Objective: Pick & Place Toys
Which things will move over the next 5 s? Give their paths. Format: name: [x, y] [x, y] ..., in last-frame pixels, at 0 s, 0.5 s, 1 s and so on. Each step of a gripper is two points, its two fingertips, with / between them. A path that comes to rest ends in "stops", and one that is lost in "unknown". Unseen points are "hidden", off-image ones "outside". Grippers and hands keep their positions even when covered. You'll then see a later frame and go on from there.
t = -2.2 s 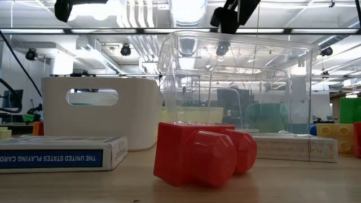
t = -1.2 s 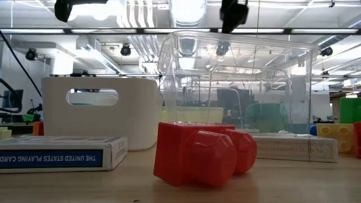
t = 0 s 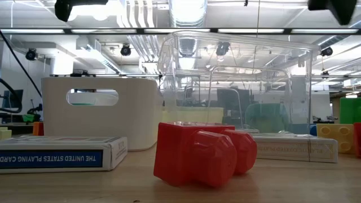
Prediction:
green toy block: [354, 120] [354, 120] [354, 120] [354, 120] [354, 120] [354, 120] [354, 111] [353, 68] [353, 25] hidden hidden
robot's left gripper: [108, 1]/[108, 0] [108, 3]/[108, 1] [107, 8]/outside [106, 10]/outside [106, 9]/outside [106, 11]/outside [106, 10]/outside [106, 10]/outside [107, 7]/outside outside outside
robot's right gripper: outside/[357, 23] outside outside outside outside/[352, 102] outside/[348, 113] outside/[357, 121] outside outside outside outside

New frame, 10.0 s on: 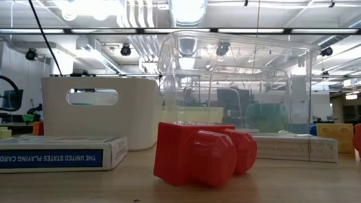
green toy block: hidden hidden hidden [134, 19] [131, 64] hidden hidden hidden hidden hidden hidden
robot's left gripper: outside outside outside [133, 24]/[137, 14] [129, 66]/[135, 62] [139, 90]/[144, 89] [138, 110]/[143, 110] [139, 111]/[143, 111] [137, 112]/[143, 111] [129, 120]/[135, 120] [131, 121]/[136, 121]

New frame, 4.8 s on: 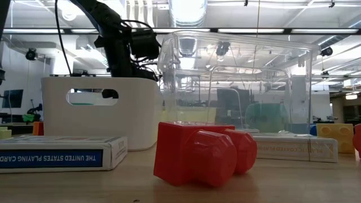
robot's left gripper: [132, 119]/[138, 119] [128, 122]/[135, 122] [127, 122]/[136, 122] [129, 117]/[138, 116] [112, 99]/[119, 99] [82, 75]/[85, 74] [37, 79]/[36, 80] [17, 109]/[16, 112] [10, 119]/[1, 122] [12, 122]/outside [7, 122]/outside

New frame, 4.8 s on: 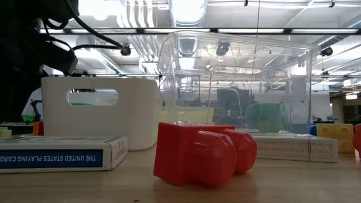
pale yellow-green toy block: [3, 134] [3, 134] [3, 134] [3, 134] [2, 134] [10, 120] [81, 71] hidden hidden hidden hidden
robot's left gripper: [10, 122]/outside outside [3, 132]/outside outside outside outside [81, 78]/[81, 75] [118, 79]/[121, 78] [118, 100]/[121, 99] [122, 107]/[124, 107] [128, 107]/[131, 107]

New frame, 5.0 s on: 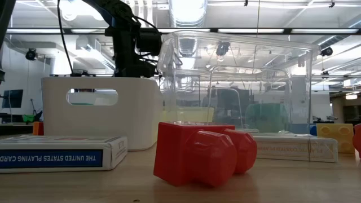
robot's left gripper: [128, 107]/[131, 107] [125, 111]/[128, 111] [123, 122]/[126, 123] [123, 122]/[126, 122] [121, 121]/[129, 122] [121, 121]/[130, 122] [121, 120]/[130, 121] [118, 92]/[127, 88] [75, 73]/[88, 70] [3, 83]/[8, 87] outside

